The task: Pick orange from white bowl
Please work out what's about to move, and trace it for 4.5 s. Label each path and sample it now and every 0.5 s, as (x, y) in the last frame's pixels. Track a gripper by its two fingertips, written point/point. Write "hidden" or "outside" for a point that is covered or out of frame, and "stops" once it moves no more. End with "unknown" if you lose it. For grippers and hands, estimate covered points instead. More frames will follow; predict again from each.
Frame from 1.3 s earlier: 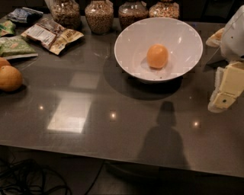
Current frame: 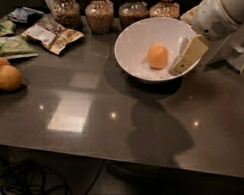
robot gripper: (172, 73)/(181, 19) (157, 62)/(169, 13) (152, 59)/(166, 11) (151, 62)/(168, 21) (151, 64)/(170, 30) (151, 66)/(169, 38) (151, 66)/(165, 42) (149, 67)/(161, 44) (148, 67)/(157, 48) (145, 65)/(154, 47)

